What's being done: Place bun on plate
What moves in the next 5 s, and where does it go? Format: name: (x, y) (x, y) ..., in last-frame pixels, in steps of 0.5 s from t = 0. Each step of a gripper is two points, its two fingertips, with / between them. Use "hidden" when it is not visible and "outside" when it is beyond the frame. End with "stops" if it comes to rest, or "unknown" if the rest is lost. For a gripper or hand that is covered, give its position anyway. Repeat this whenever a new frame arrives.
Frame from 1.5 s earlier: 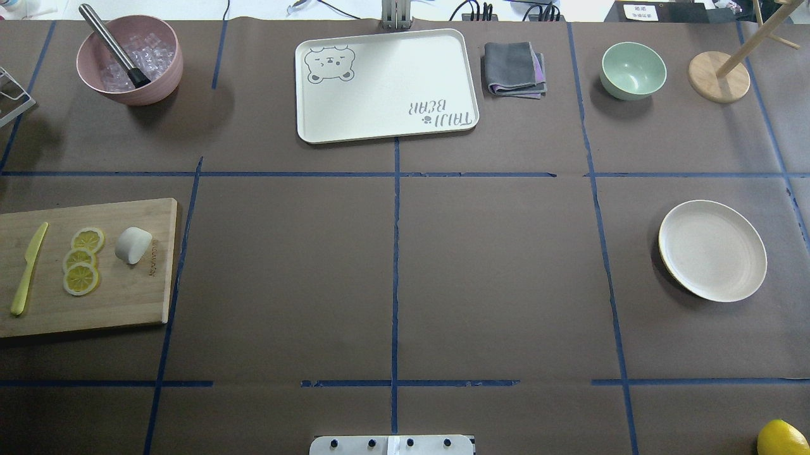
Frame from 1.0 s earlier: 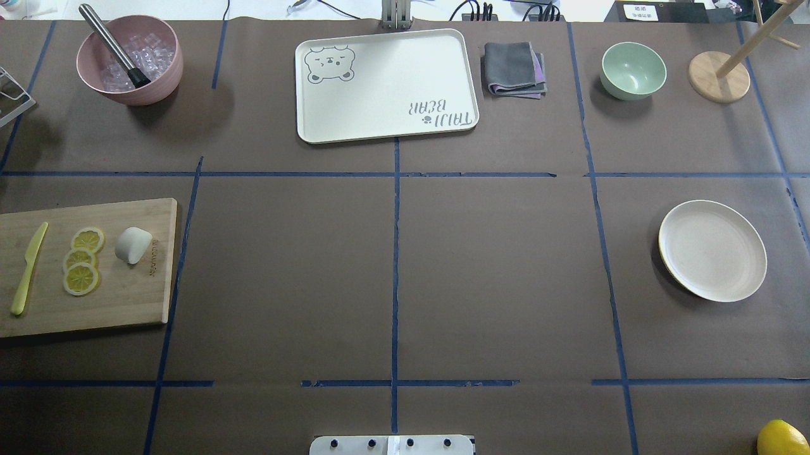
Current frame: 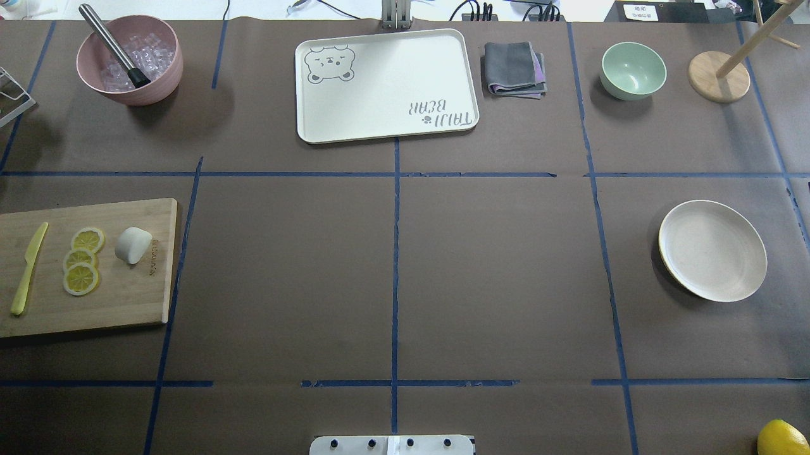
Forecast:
round white plate: (713, 250) (713, 250) (713, 250) (712, 251) (710, 254) (689, 244) (628, 206) (527, 201) (411, 228) (394, 237) (395, 241)
robot's right gripper: outside (761, 223)/(806, 227) (749, 250)/(794, 252) (747, 257)/(788, 258) (754, 256)/(764, 256) (750, 248)/(752, 248) (708, 210)/(710, 210) (568, 213)/(570, 214) (458, 244)/(460, 244) (442, 252)/(444, 252) (439, 247)/(459, 255)

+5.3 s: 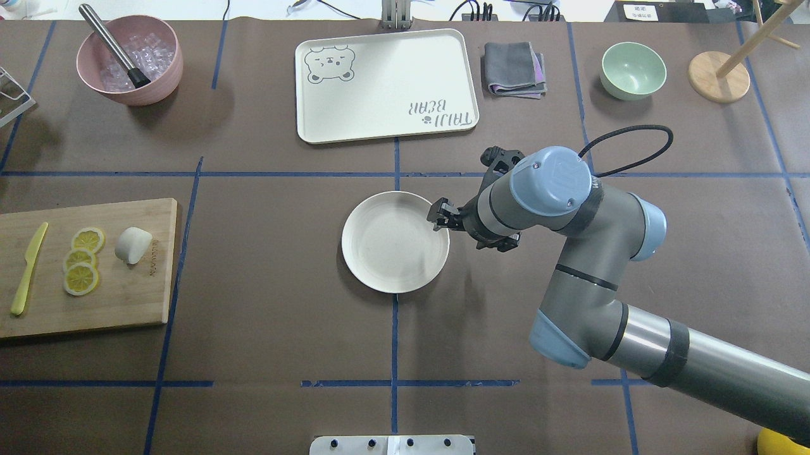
white bun: (133, 245) (133, 245) (133, 245) (133, 245) (133, 245) (133, 245) (134, 245) (192, 233) (257, 219) (325, 207) (368, 222)
robot's left gripper: outside (33, 187)/(81, 188) (75, 215)/(123, 218) (96, 234)/(142, 240) (112, 237)/(156, 243) (117, 238)/(150, 242) (129, 240)/(142, 241) (142, 232)/(152, 233) (204, 199)/(215, 200) (321, 202)/(332, 200) (384, 218)/(394, 216)
robot's right gripper: (439, 228)/(476, 244) (476, 196)/(523, 209) (530, 165)/(580, 171) (557, 140)/(608, 148) (567, 134)/(618, 143) (577, 133)/(629, 141) (597, 126)/(649, 135) (652, 118)/(705, 123) (754, 137)/(809, 134) outside outside

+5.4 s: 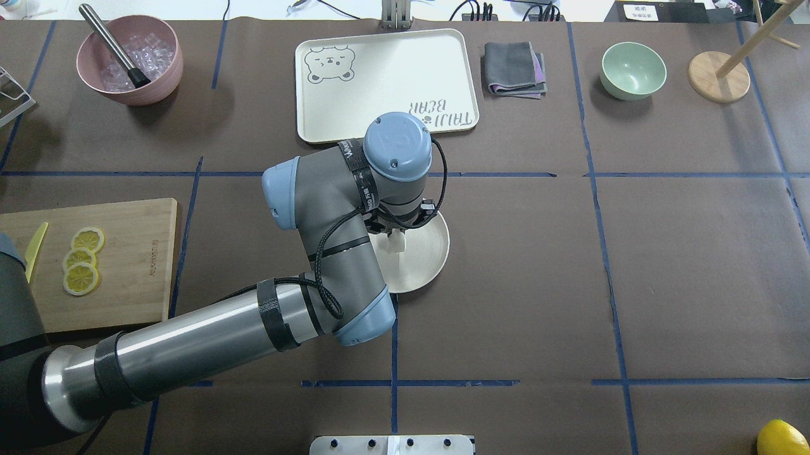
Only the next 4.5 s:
robot's left gripper: (389, 231)/(399, 229) (384, 235)/(406, 232) (363, 217)/(407, 209) (259, 169)/(313, 167) (84, 125)/(139, 133) outside outside outside outside outside

